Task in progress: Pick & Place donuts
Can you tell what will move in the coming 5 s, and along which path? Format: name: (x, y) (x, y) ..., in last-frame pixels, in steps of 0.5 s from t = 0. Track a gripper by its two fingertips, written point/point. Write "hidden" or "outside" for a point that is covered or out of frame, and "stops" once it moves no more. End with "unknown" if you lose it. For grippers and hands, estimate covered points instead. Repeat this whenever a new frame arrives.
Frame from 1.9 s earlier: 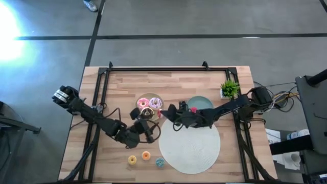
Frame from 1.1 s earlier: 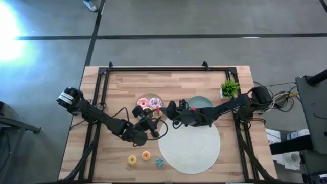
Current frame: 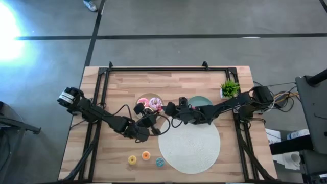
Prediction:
small red-pink donut: (160, 109) (163, 112) (173, 111) (183, 109) (195, 103) hidden (192, 104) (192, 103) hidden hidden hidden
robot's left gripper: (159, 111)/(159, 111) (162, 115)/(162, 115) (170, 109)/(170, 109) (183, 111)/(183, 111) (193, 103)/(193, 103) (190, 103)/(190, 104) (188, 99)/(188, 104) (171, 112)/(170, 118) (137, 140)/(135, 147) (127, 158)/(125, 164) (131, 162)/(129, 167)
robot's right gripper: (162, 106)/(162, 107) (175, 102)/(179, 102) (191, 91)/(195, 90) (194, 86)/(198, 85) (205, 80)/(208, 79) (206, 80)/(209, 79) (206, 80)/(209, 79) (208, 81)/(211, 79) (189, 101)/(193, 99) (180, 104)/(184, 103) (180, 104)/(184, 103)

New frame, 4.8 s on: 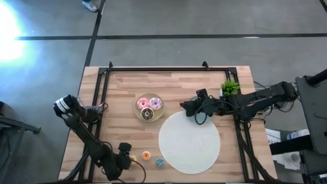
small yellow donut: (132, 160) (132, 160) hidden (167, 114) (171, 108) (179, 99) (182, 96) (182, 96) (181, 96) (181, 96) (189, 96)
robot's left gripper: (130, 161)/(128, 167) (132, 163)/(130, 167) (133, 155)/(132, 155) (155, 132)/(155, 132) (177, 104)/(177, 104) (181, 98)/(181, 98) (182, 97)/(182, 97) (183, 96)/(183, 96) (183, 97)/(183, 97) (183, 97)/(183, 97) (180, 89)/(180, 94)
robot's right gripper: (180, 104)/(184, 103) (180, 105)/(184, 103) (183, 104)/(186, 102) (195, 101)/(197, 98) (200, 106)/(202, 105) (190, 96)/(192, 96) (186, 94)/(188, 94) (183, 94)/(186, 94) (182, 95)/(184, 96) (183, 96)/(184, 96) (188, 97)/(188, 97)

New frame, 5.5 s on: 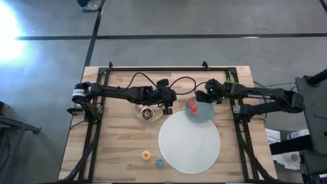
small orange donut: (146, 156) (146, 156) (146, 156) (146, 156) (146, 156) (146, 156) (146, 156) (146, 156) (146, 156) (146, 156) (150, 150)
robot's left gripper: (174, 92)/(175, 98) (173, 93)/(174, 98) (173, 92)/(174, 97) (173, 92)/(174, 97) (170, 94)/(171, 99) (162, 100)/(162, 105) (153, 121)/(152, 126) (141, 153)/(139, 159) (145, 159)/(143, 164) (145, 158)/(144, 162) (150, 152)/(149, 154)
robot's right gripper: (199, 100)/(199, 101) (199, 102)/(199, 102) (197, 101)/(197, 101) (199, 104)/(201, 104) (202, 98)/(205, 98) (195, 104)/(198, 102) (189, 124)/(191, 121) (185, 143)/(186, 140) (181, 147)/(182, 144) (183, 144)/(184, 141) (183, 144)/(184, 141)

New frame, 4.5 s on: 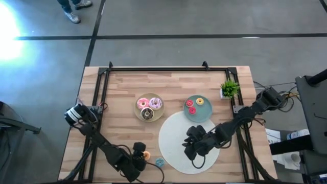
small orange donut: (146, 156) (150, 150) (149, 144) (156, 140) (161, 135) (163, 128) (166, 129) (168, 131) (170, 130) (175, 129) hidden
robot's left gripper: (145, 158)/(144, 162) (150, 152)/(149, 154) (149, 147)/(149, 147) (154, 140)/(154, 140) (159, 134)/(159, 134) (161, 127)/(161, 127) (164, 129)/(164, 129) (166, 130)/(166, 130) (168, 129)/(168, 129) (171, 123)/(170, 125) (167, 119)/(167, 123)
robot's right gripper: (183, 144)/(184, 141) (183, 144)/(184, 141) (184, 143)/(185, 139) (179, 142)/(179, 137) (176, 131)/(176, 123) (172, 131)/(173, 123) (170, 131)/(171, 123) (170, 133)/(170, 125) (171, 132)/(171, 127) (176, 130)/(176, 130) (199, 123)/(199, 123)

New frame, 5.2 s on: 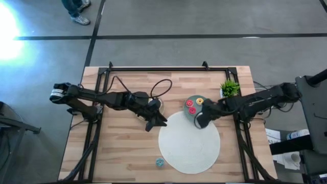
robot's left gripper: (167, 121)/(167, 124) (167, 121)/(167, 125) (166, 122)/(166, 125) (164, 124)/(164, 128) (150, 144)/(148, 149) (154, 163)/(152, 167) (158, 165)/(156, 168) (161, 164)/(160, 165) (162, 162)/(161, 164) stops
robot's right gripper: (202, 119)/(202, 119) (206, 110)/(206, 110) (204, 109)/(206, 108) (205, 106)/(208, 104) (200, 119)/(202, 115) (201, 129)/(203, 126) stops

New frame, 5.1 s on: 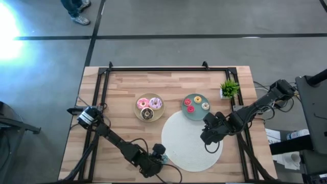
small blue donut: (164, 158) (166, 149) (167, 139) (178, 127) (195, 113) hidden hidden (197, 113) stops
robot's left gripper: (163, 161)/(162, 163) (164, 160)/(164, 160) (159, 150)/(159, 150) (181, 121)/(181, 121) (196, 115)/(196, 115) (198, 112)/(198, 112) (195, 112)/(196, 116) (185, 119)/(185, 123) (157, 119)/(158, 122) (147, 123)/(146, 126) (137, 111)/(136, 115)
robot's right gripper: (203, 130)/(205, 127) (203, 130)/(205, 127) (200, 128)/(202, 125) (198, 120)/(200, 117) (200, 110)/(202, 107) (200, 110)/(202, 107) (200, 110)/(203, 107) (204, 110)/(206, 107) (214, 104)/(216, 101) (211, 110)/(213, 108) (213, 112)/(213, 109)

